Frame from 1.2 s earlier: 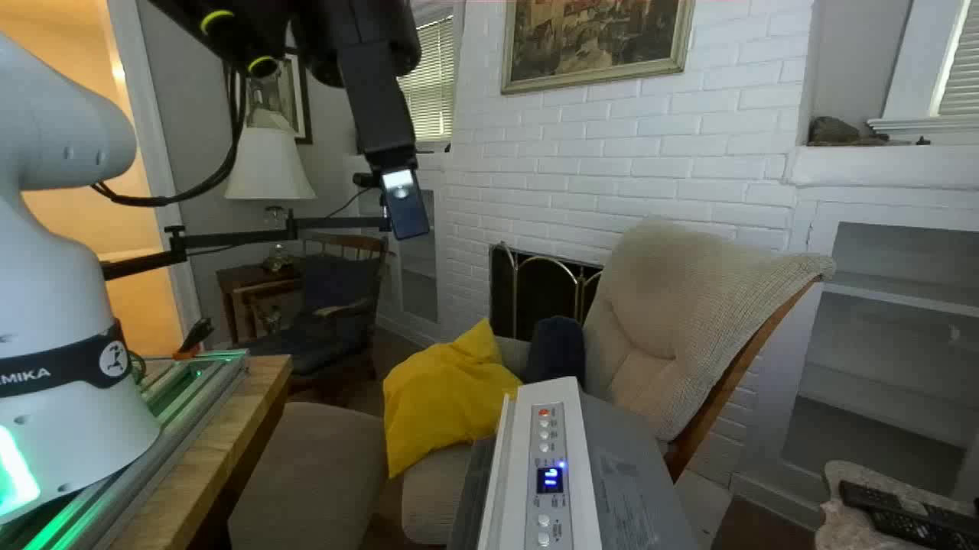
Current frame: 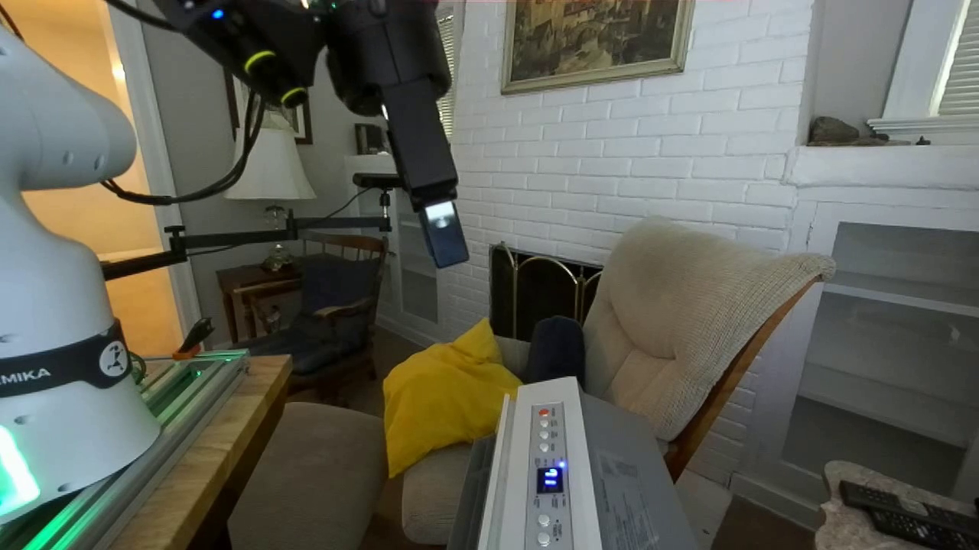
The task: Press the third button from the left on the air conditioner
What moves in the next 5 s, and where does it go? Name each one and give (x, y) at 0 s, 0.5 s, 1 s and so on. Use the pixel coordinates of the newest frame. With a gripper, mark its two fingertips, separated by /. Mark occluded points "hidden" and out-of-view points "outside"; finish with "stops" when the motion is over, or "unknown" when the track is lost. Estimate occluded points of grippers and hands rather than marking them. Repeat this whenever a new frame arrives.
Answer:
gripper: (453, 262)/(444, 254) (508, 319)/(481, 298) (549, 348)/(510, 325) (572, 372)/(528, 348) (574, 372)/(529, 347) (567, 378)/(525, 354) (565, 395)/(546, 382) (546, 390)/(546, 390) (549, 403)/(548, 403) (540, 414)/(539, 414) (536, 427)/(536, 426)

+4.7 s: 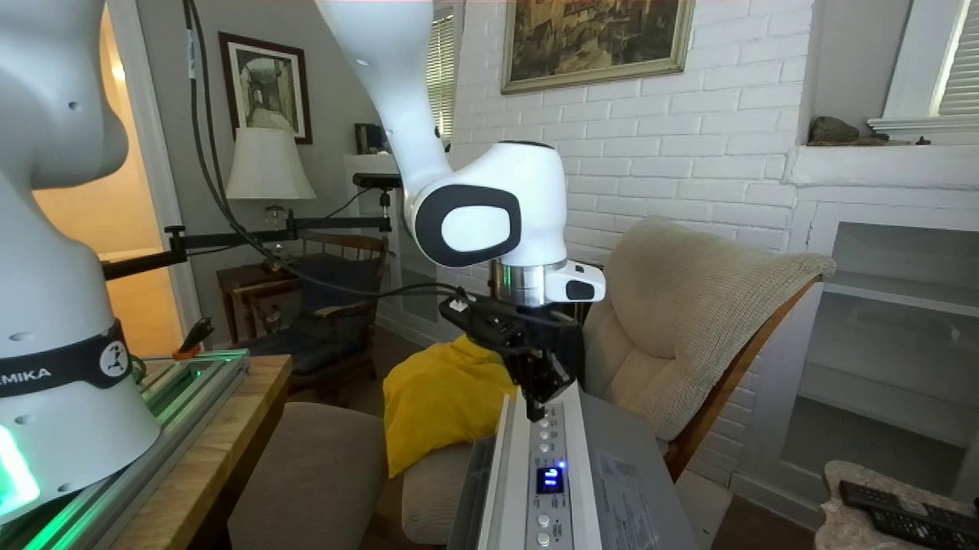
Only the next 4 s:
gripper: (537, 420)/(536, 419) (537, 431)/(537, 431) (541, 431)/(541, 431) (542, 434)/(541, 434) (546, 437)/(545, 437) (545, 427)/(544, 427) (534, 378)/(522, 371) (512, 336)/(486, 317) (527, 315)/(502, 297)

